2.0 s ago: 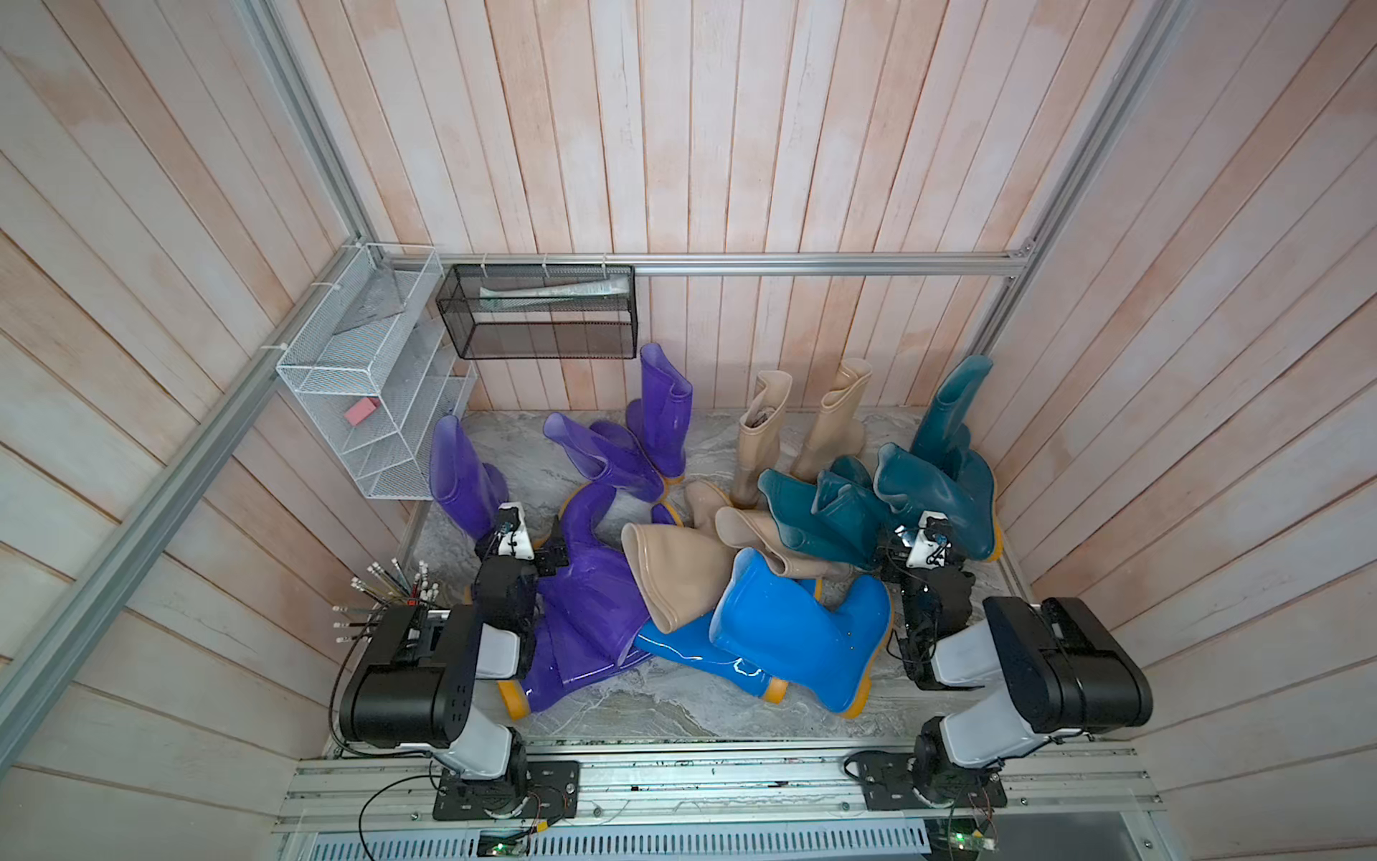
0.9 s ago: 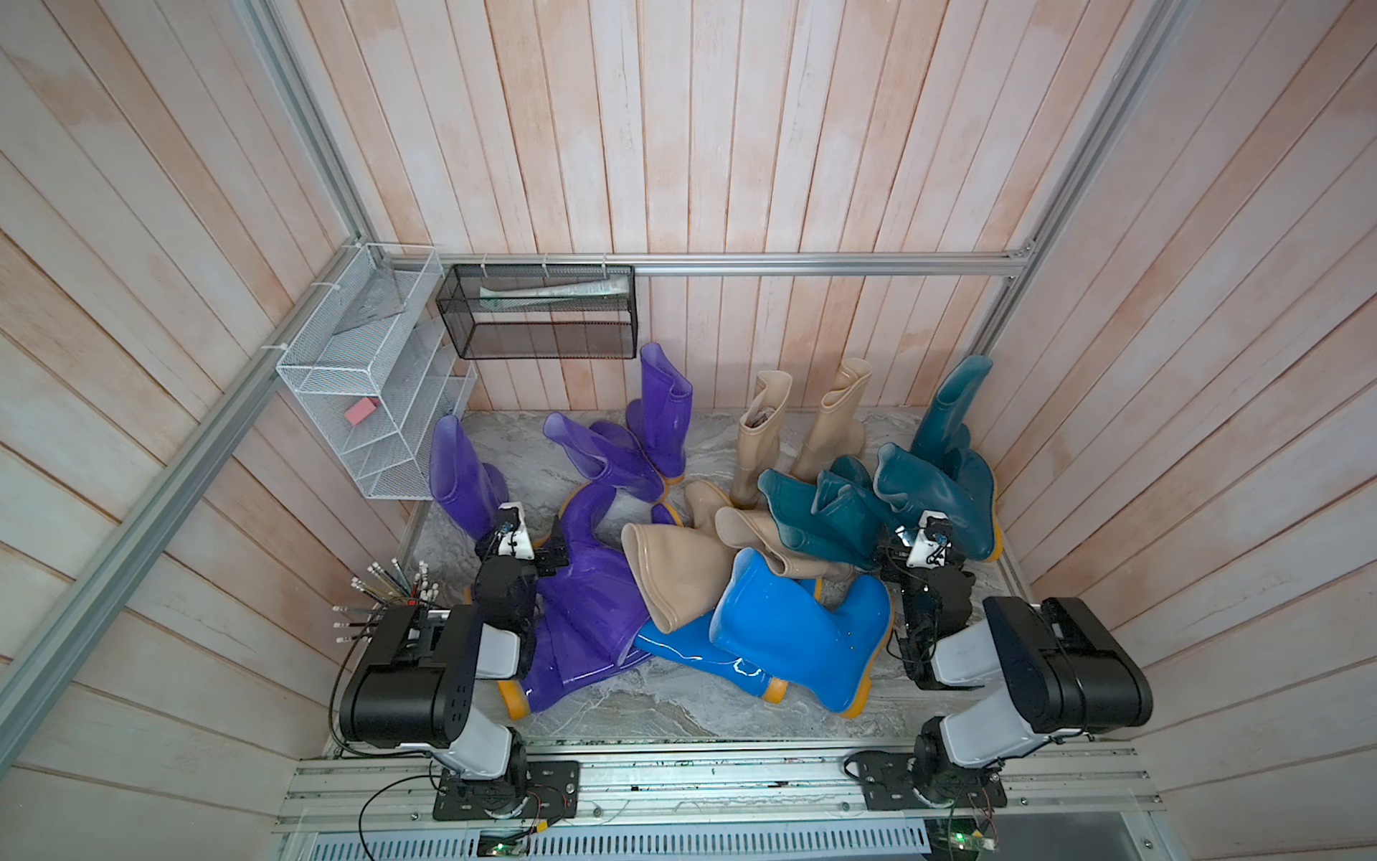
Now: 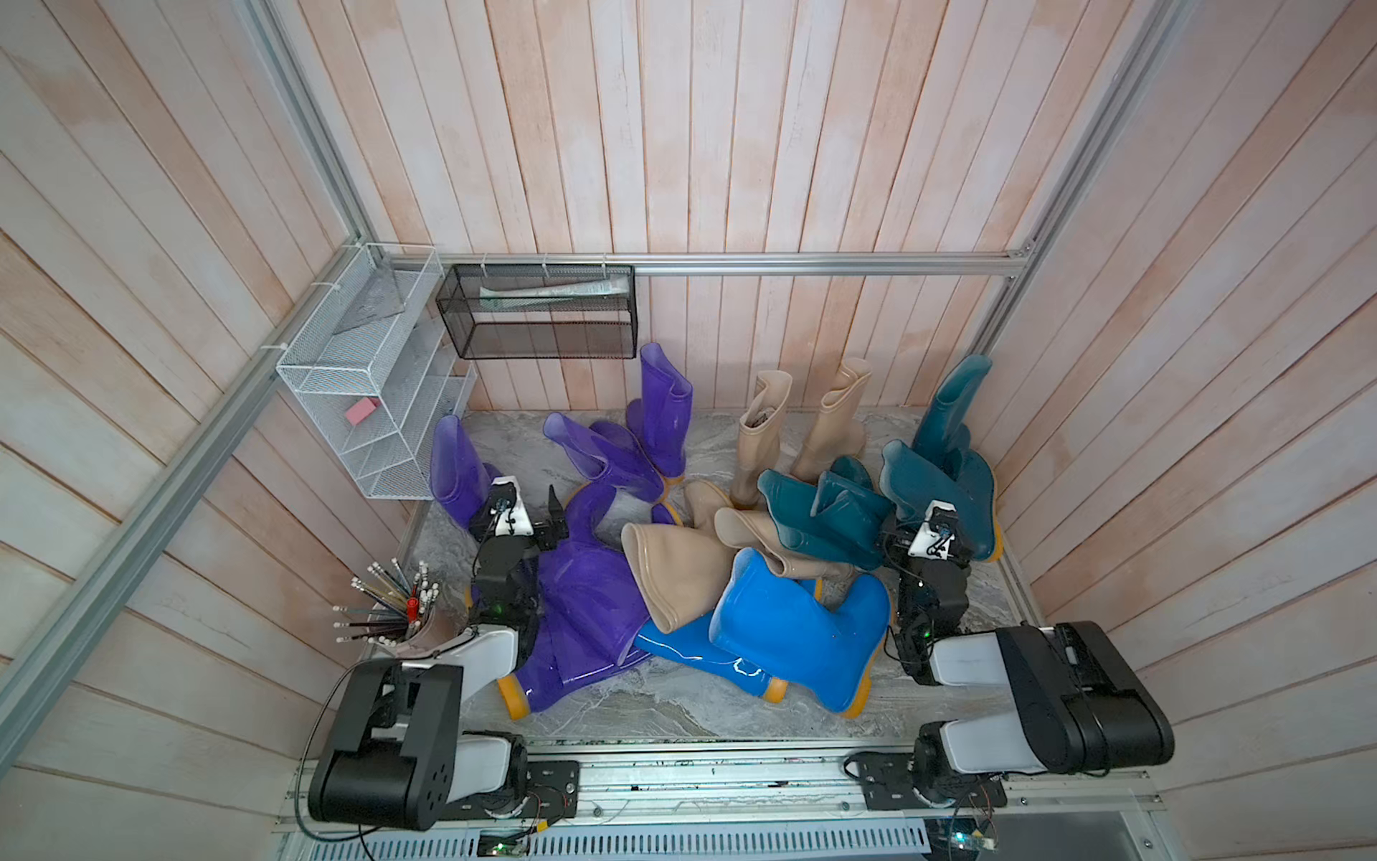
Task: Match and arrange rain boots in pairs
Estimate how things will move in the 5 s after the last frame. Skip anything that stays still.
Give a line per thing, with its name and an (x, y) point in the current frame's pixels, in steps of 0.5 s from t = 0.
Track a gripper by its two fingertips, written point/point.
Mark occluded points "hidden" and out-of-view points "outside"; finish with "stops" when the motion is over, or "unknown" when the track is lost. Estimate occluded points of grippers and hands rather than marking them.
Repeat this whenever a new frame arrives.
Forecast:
robot's left gripper: (494, 497)/(550, 489) (487, 469)/(542, 451) (524, 454)/(557, 442) (544, 454)/(578, 443) (551, 462)/(584, 451) (557, 465)/(589, 454) stops
robot's right gripper: (894, 509)/(950, 523) (917, 480)/(962, 495) (939, 412)/(994, 431) (940, 427)/(984, 440) (944, 419)/(975, 428) (951, 401)/(965, 405) (981, 412)/(984, 413) (963, 410)/(985, 416) (897, 457)/(932, 464) (880, 504)/(896, 506) (924, 489)/(926, 490)

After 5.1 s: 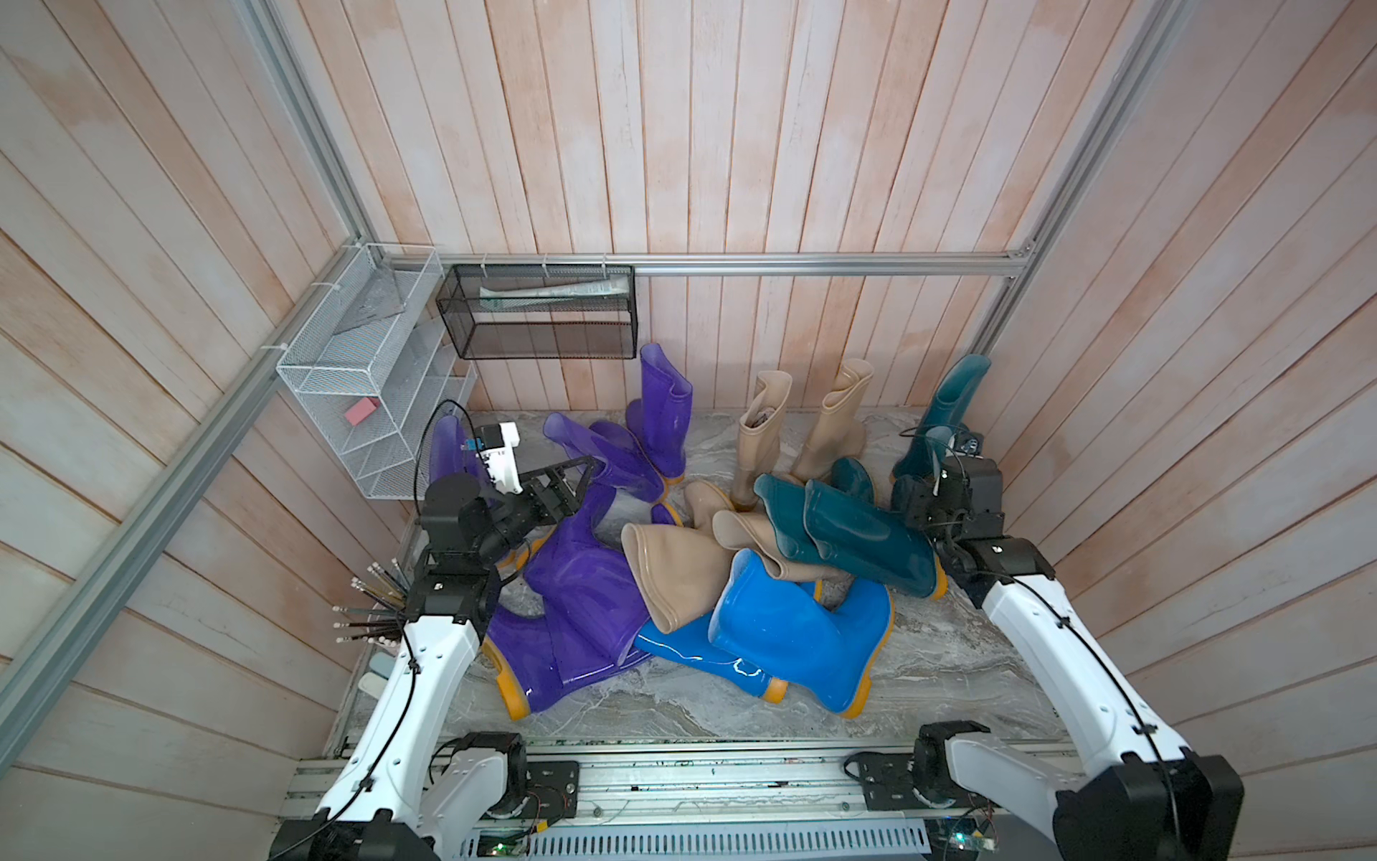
teal rain boot: (942, 486) (958, 488) (937, 483) (907, 476) (888, 472) (887, 474) (888, 474) (883, 474) (865, 472) (856, 463) (849, 455)
robot's left gripper: (563, 467)/(593, 460) (563, 467)/(593, 460) (563, 467)/(593, 460) (563, 466)/(593, 460) (632, 461)/(660, 466) (803, 475)/(838, 497) (847, 466)/(879, 495) (858, 482)/(871, 495) (853, 481)/(854, 481) (851, 471)/(852, 472) (853, 470)/(854, 470)
robot's right gripper: (936, 489)/(939, 490) (969, 485)/(972, 485) (984, 466)/(987, 466) (949, 449)/(952, 450) (894, 445)/(896, 446) (884, 443)/(885, 444) (881, 442)/(882, 442) (873, 442)/(874, 443) (898, 437)/(924, 445) (866, 509)/(894, 512) (841, 511)/(882, 511)

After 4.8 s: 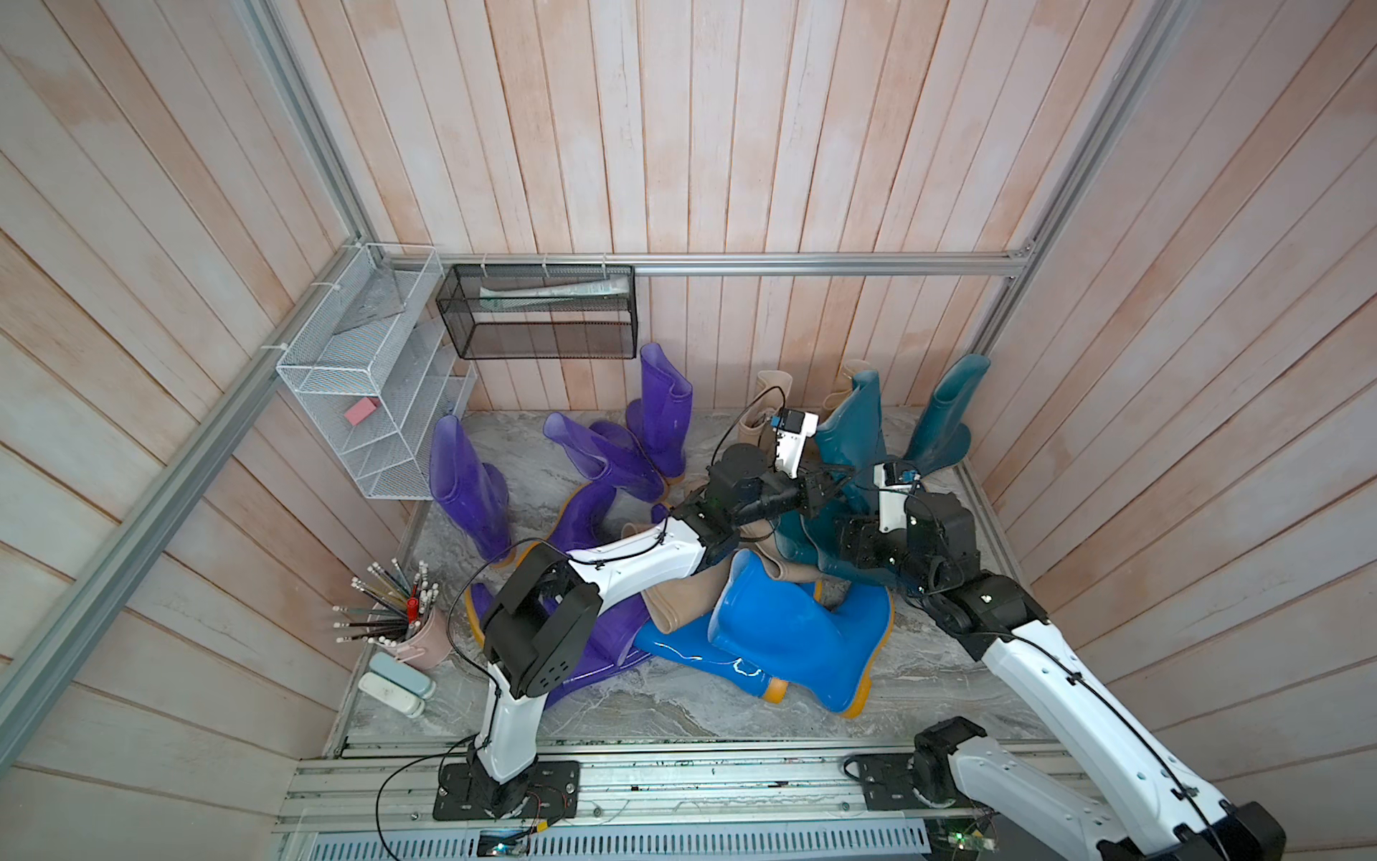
teal rain boot: (852, 456) (852, 453) (881, 448) (908, 420) (919, 392) (922, 377) (917, 364) (908, 384) (897, 405) stops
robot's left gripper: (853, 469)/(854, 469) (852, 470)/(854, 471) (837, 432)/(856, 444) (763, 443)/(782, 457) (722, 464)/(742, 476) (692, 468)/(712, 477) (684, 467)/(702, 474) (684, 467)/(700, 473) (682, 468)/(698, 473) (677, 470)/(693, 477) (626, 450)/(654, 451)
robot's right gripper: (835, 517)/(875, 515) (862, 502)/(863, 502) (898, 497)/(900, 497) (926, 455)/(928, 455) (914, 417)/(916, 417) (915, 395)/(917, 395) (913, 385)/(915, 385) (900, 415)/(901, 415) (890, 437)/(909, 443) (903, 440)/(923, 449) (906, 431)/(929, 438)

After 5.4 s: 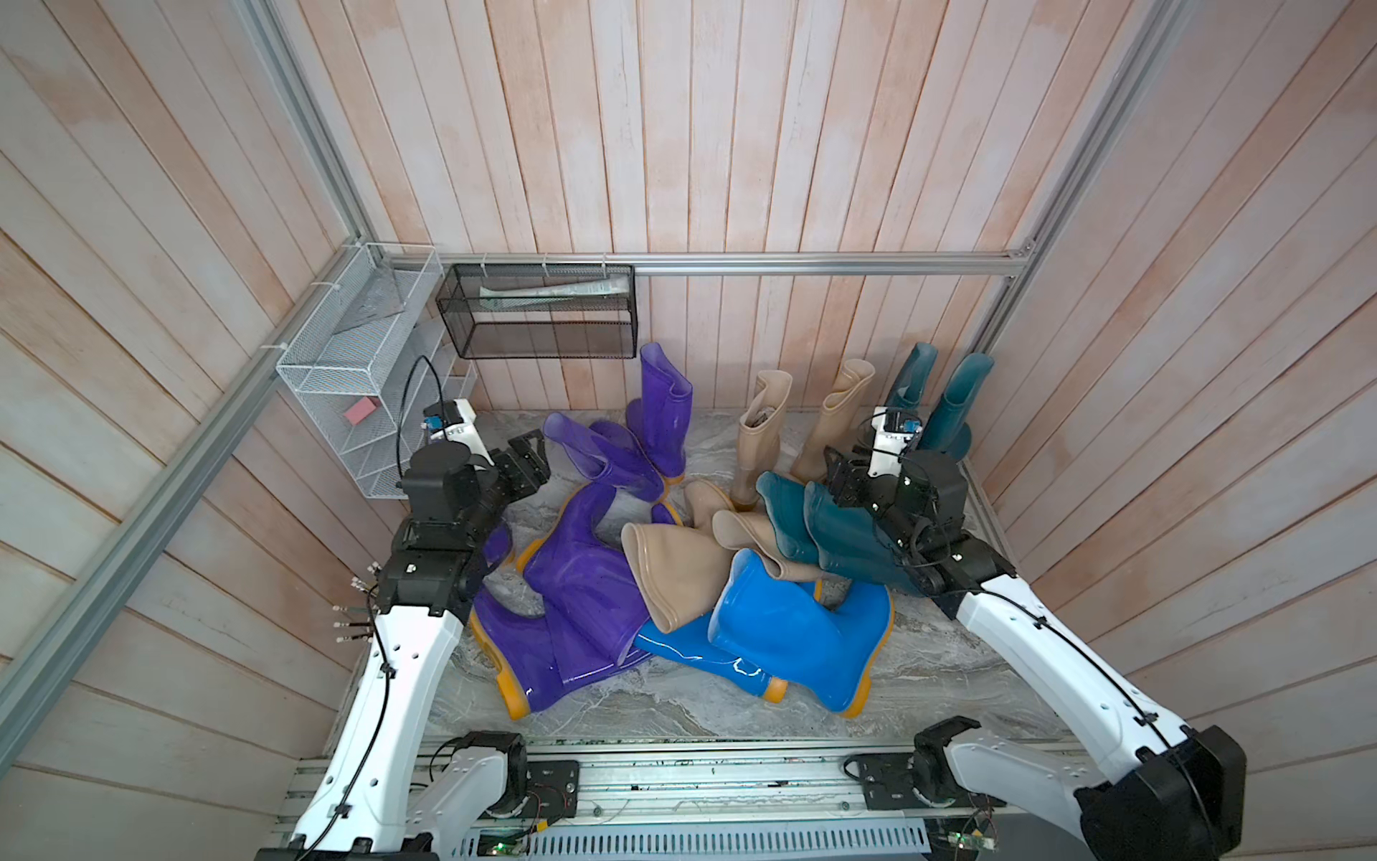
purple rain boot: (469, 489) (469, 489) (469, 489) (469, 489) (469, 489) (469, 489) (469, 489) (471, 487) (474, 482) (482, 453) (477, 443)
robot's left gripper: (503, 452)/(542, 435) (549, 437)/(584, 423) (603, 398)/(605, 397) (618, 377)/(641, 371) (516, 355)/(569, 346) (427, 460)/(480, 437) (440, 448)/(487, 430) (411, 441)/(463, 419) (459, 437)/(461, 436) (458, 404)/(460, 404) (451, 382)/(491, 380)
robot's right gripper: (828, 448)/(854, 449) (787, 463)/(816, 459) (788, 464)/(813, 460) (790, 463)/(814, 459) (784, 463)/(809, 458) (774, 464)/(805, 456) (768, 467)/(801, 459) stops

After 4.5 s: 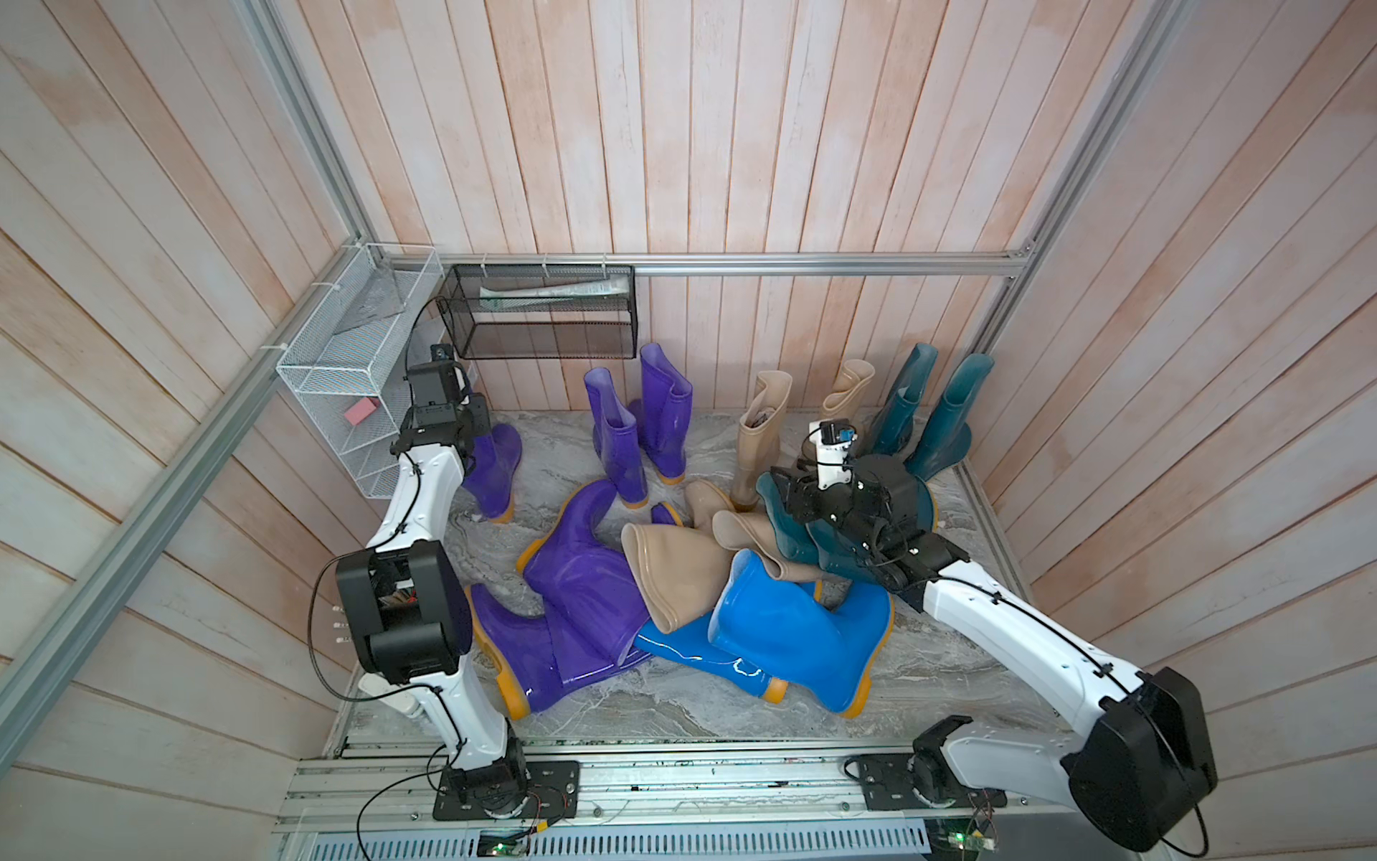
purple rain boot: (581, 562) (581, 562) (581, 562) (581, 562) (581, 562) (574, 555) (553, 514) (543, 483) (539, 462) (535, 445) (530, 444)
robot's left gripper: (459, 405)/(461, 405) (451, 384)/(489, 382) (484, 358)/(535, 358) (587, 573)/(624, 574) (611, 627)/(655, 634) (609, 609)/(613, 610) (544, 536)/(548, 535) (533, 476)/(536, 475) (533, 434)/(536, 433) (530, 416)/(532, 415) (508, 409)/(510, 408)

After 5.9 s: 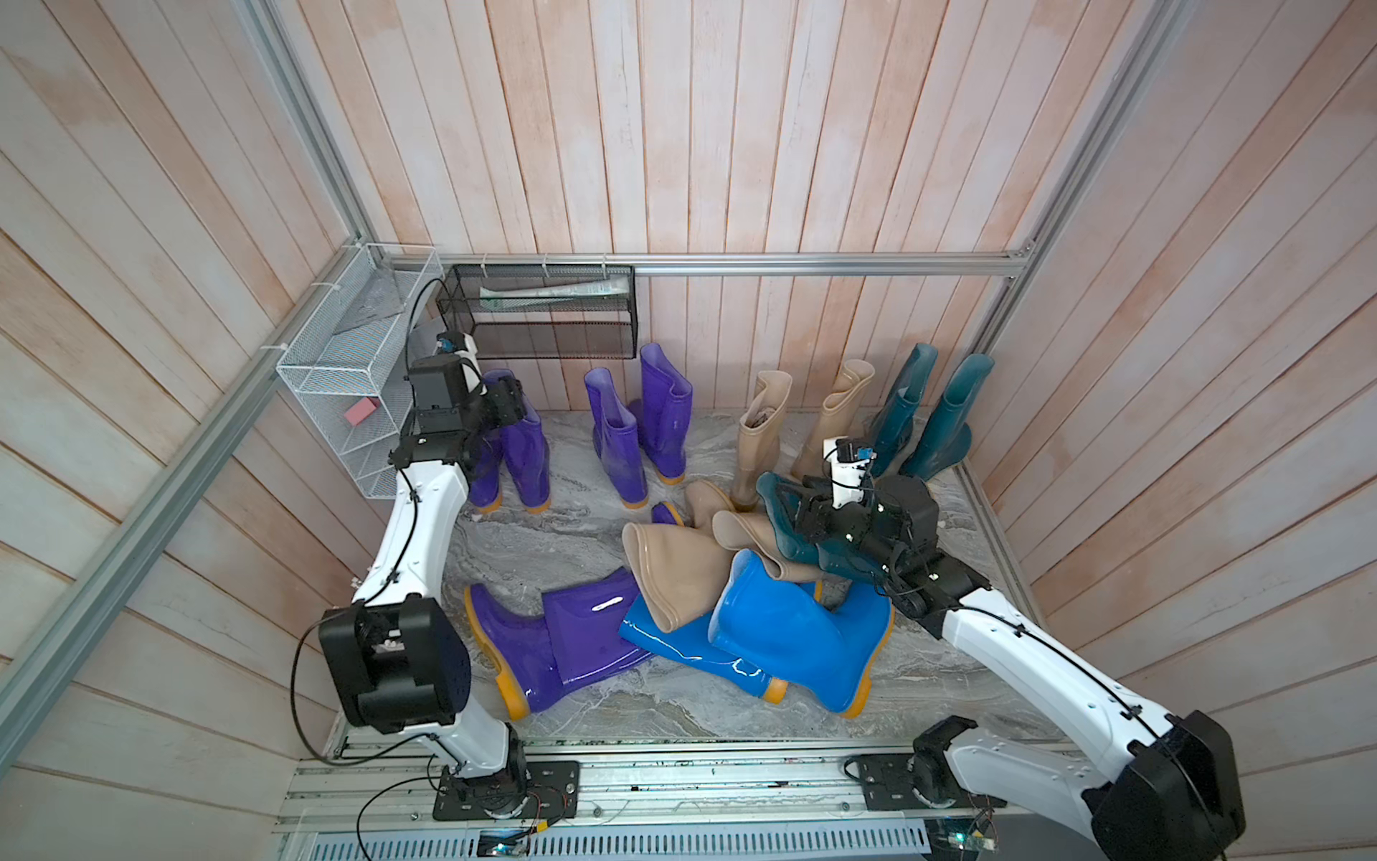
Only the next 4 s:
robot's left gripper: (483, 394)/(520, 384) (533, 459)/(569, 452) (518, 468)/(535, 460) (523, 490)/(558, 476) (508, 467)/(515, 463) (500, 499)/(534, 480) (515, 466)/(553, 453) (502, 459)/(514, 455) (493, 458)/(527, 446)

